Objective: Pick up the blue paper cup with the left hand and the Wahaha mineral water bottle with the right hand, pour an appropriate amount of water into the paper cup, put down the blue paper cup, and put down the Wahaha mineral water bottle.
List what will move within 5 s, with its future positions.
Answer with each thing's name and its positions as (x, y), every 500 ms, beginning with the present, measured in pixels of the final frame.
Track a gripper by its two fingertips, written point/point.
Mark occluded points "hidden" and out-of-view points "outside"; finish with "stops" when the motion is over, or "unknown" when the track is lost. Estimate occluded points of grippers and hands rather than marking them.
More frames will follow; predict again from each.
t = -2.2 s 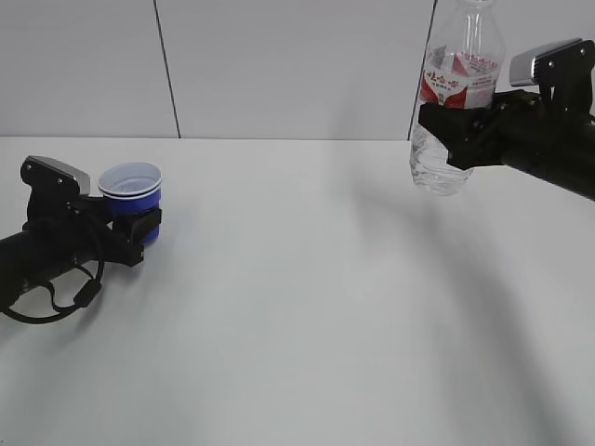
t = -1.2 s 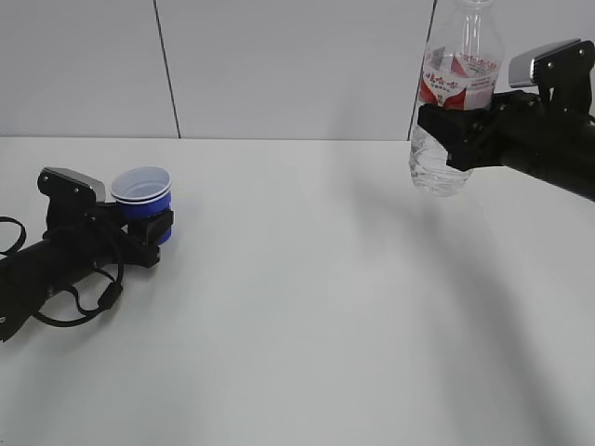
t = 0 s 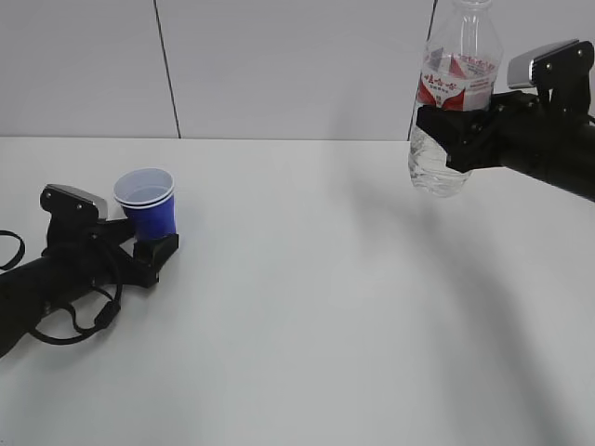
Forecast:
clear water bottle with red label: (455, 100) (455, 100) (457, 99) (457, 99) (457, 99) (457, 99) (457, 100) (450, 110) (436, 125) (428, 129) (426, 130)
robot's left gripper: (141, 228)/(175, 240) (100, 241)/(139, 250) (48, 203)/(95, 213) outside/(25, 165) outside outside stops
robot's right gripper: (421, 115)/(446, 101) (421, 115)/(446, 101) (422, 113)/(448, 101) (422, 112)/(448, 101) (422, 112)/(448, 101) (422, 112)/(448, 101) (422, 112)/(448, 101) (417, 132)/(442, 123) (403, 138)/(426, 130) (398, 145)/(420, 136) (397, 147)/(418, 137)

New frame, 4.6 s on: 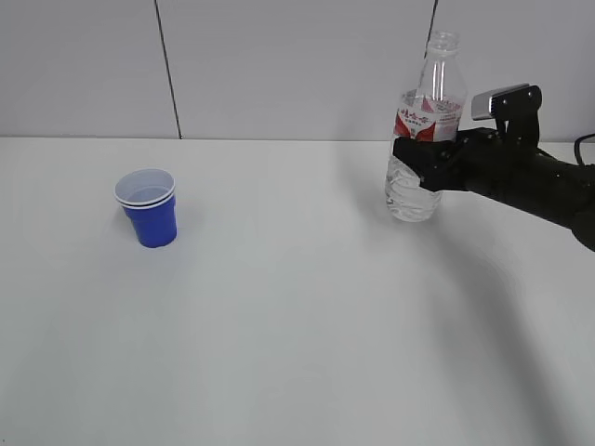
clear water bottle with red label: (426, 130) (426, 131) (422, 144) (422, 155) (421, 154) stops
robot's right gripper: (397, 147)/(419, 137) (397, 147)/(418, 137) (397, 158)/(419, 148) (396, 168)/(417, 160) (396, 168)/(417, 157) (395, 167)/(417, 157) (397, 164)/(418, 157) (392, 168)/(413, 157) (393, 168)/(414, 157) (389, 169)/(419, 154) (390, 170)/(424, 151)

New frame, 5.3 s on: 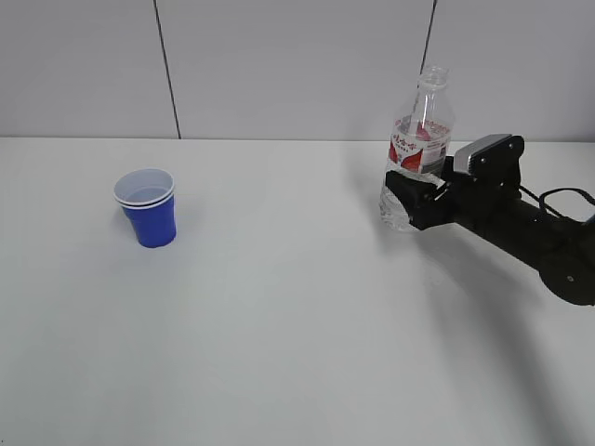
robot's right gripper: (392, 178)/(426, 159) (404, 191)/(440, 175) (413, 222)/(450, 206) (440, 202)/(482, 186) (514, 127)/(571, 109) outside outside stops

